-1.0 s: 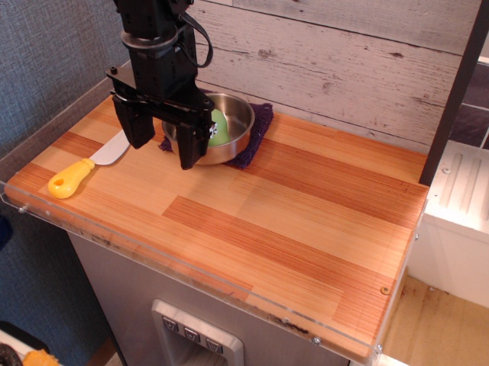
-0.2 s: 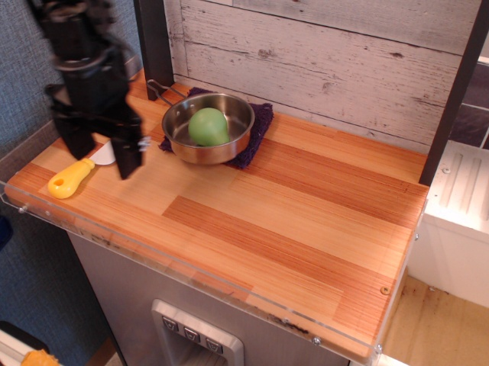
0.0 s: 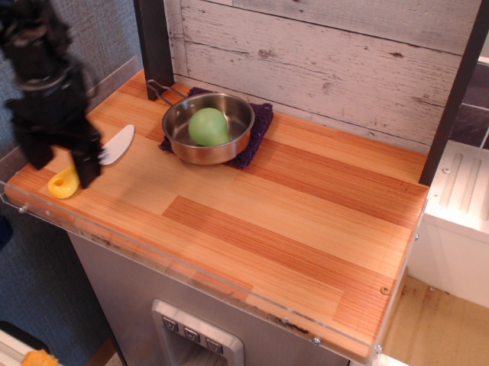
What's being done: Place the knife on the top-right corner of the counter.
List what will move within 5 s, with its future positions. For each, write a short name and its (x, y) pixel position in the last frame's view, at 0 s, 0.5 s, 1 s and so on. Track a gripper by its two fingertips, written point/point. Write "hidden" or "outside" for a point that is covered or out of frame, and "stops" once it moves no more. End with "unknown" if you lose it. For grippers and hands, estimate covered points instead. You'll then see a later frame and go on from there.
toy knife with yellow handle: (91, 162) (91, 159) (93, 149) (152, 143) (210, 136) (326, 163) (337, 159) (335, 174) stops
black robot gripper: (41, 166)/(86, 187) (29, 172)/(69, 189) (47, 172)/(73, 182) (103, 167)/(133, 177) (159, 162)/(192, 171) (284, 189)/(321, 195) (296, 185)/(334, 191) (293, 195)/(341, 211) (164, 165)/(223, 175) (135, 167)/(189, 185) (150, 159)/(200, 181)

